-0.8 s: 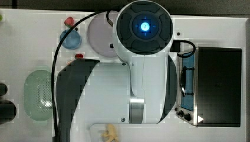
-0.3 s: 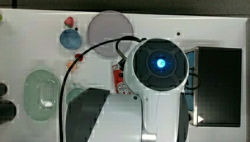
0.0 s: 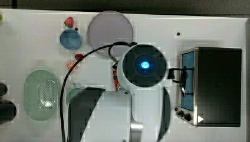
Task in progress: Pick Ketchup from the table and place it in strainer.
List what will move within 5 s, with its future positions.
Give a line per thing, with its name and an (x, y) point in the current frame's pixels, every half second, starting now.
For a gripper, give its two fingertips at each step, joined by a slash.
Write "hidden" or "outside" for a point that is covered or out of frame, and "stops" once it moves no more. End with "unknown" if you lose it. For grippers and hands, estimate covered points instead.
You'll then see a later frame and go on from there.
red ketchup bottle: (120, 80) hidden hidden (121, 80) (123, 79) (122, 79) (121, 80) (95, 83) (71, 86) (55, 88) (45, 90)
gripper: (141, 90)/(122, 74) (132, 88)/(112, 84) (129, 82)/(110, 84) (129, 87)/(113, 89) (129, 88)/(115, 89) (128, 86)/(116, 87) (131, 87)/(116, 88) (113, 84)/(97, 87) (72, 96)/(57, 98) (53, 100)/(39, 100) (52, 104)/(35, 103)

